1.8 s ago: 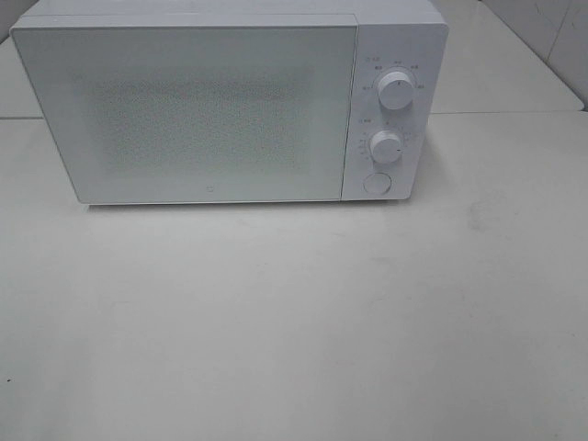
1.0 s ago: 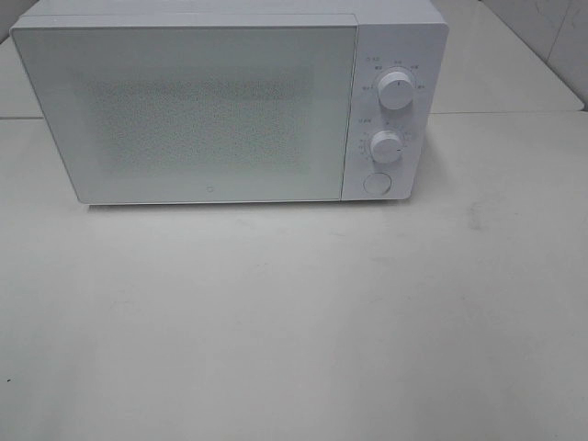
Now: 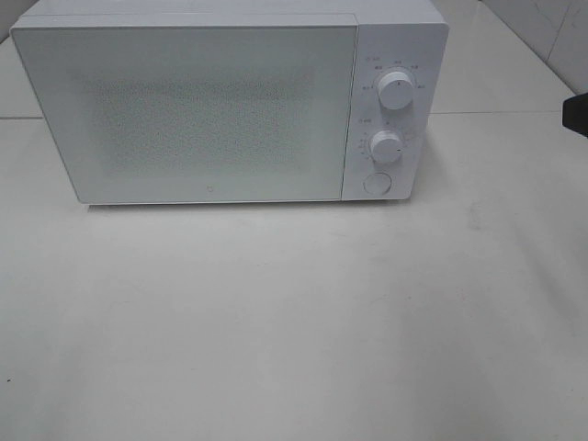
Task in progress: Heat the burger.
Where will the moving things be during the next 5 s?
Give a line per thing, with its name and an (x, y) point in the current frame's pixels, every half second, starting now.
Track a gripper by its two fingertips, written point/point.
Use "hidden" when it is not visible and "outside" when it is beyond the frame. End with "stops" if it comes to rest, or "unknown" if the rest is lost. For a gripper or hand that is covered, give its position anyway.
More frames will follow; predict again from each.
right gripper: (564, 107)/(571, 99) (531, 127)/(537, 114) (510, 180)/(517, 165) (447, 230)/(454, 214) (413, 210)/(420, 195) (401, 201)/(408, 187) (414, 203)/(421, 200) (419, 214)/(424, 220) (407, 216)/(411, 225) (385, 199)/(387, 207) (379, 182)/(382, 189)

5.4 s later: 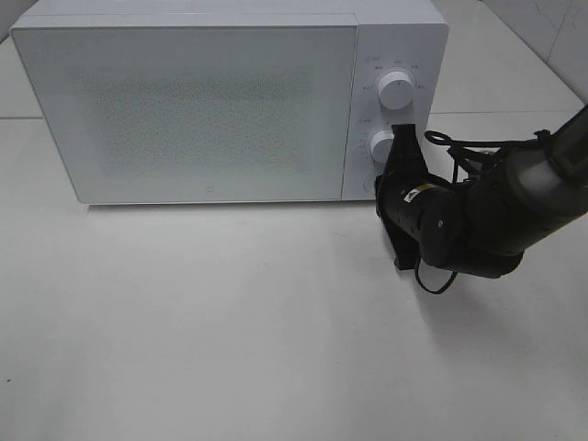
white microwave door: (195, 113) (195, 113) (195, 113) (195, 113) (195, 113) (176, 143) (156, 173) (141, 191) (129, 199) (121, 204) (121, 204)
right gripper: (378, 178)/(379, 186) (377, 175)/(379, 183) (373, 175)/(375, 183) (372, 177)/(374, 185) (371, 178)/(373, 186) (370, 177)/(371, 185) (368, 177)/(370, 184) (368, 176)/(370, 184) (370, 176)/(371, 183) (373, 186)/(376, 194) (361, 193)/(374, 212)

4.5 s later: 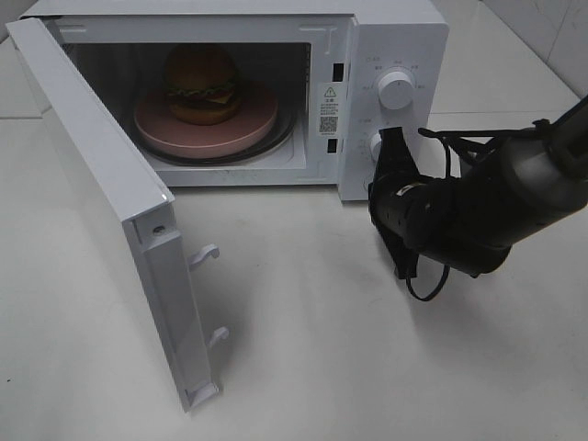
right gripper: (374, 186)/(376, 193) (362, 192)/(374, 211) (349, 199)/(372, 229) (349, 208)/(379, 238) (372, 219)/(404, 230) (395, 231)/(429, 222) (382, 214)/(415, 194) (325, 182)/(353, 162) (278, 174)/(301, 150) (252, 176)/(270, 145) (237, 176)/(253, 141)

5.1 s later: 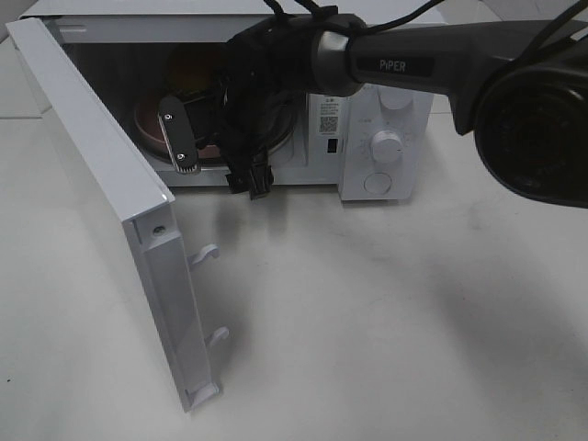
pink plate: (206, 118) (206, 120) (207, 120) (210, 128) (211, 137) (214, 141) (229, 151) (276, 168) (344, 187) (413, 206) (494, 206)
burger: (202, 85) (204, 85) (205, 85) (207, 91) (207, 98) (210, 98) (225, 103) (267, 113) (326, 124) (385, 134) (468, 135)
right gripper: (233, 176)/(248, 140) (236, 163)/(244, 145) (238, 158)/(243, 147) (240, 165)/(245, 154) (245, 173)/(249, 162) (257, 175)/(261, 164) (280, 183)/(284, 172) (334, 208)/(334, 195) (407, 249)/(402, 231) (481, 290)/(470, 267) (528, 308)/(514, 283)

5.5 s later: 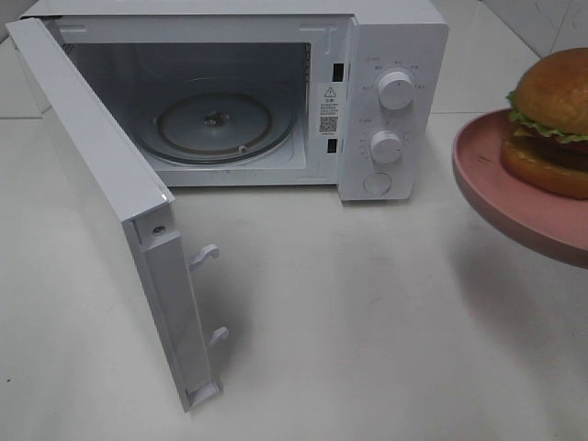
pink plate: (586, 186) hidden hidden hidden hidden hidden hidden hidden (586, 317) stops
right gripper: outside outside (586, 312)/(586, 294) (586, 318)/(586, 301) (586, 327)/(586, 312) (586, 339)/(586, 325) (586, 350)/(586, 330) (580, 351)/(586, 320) (576, 334)/(586, 300) (582, 325)/(586, 289) outside

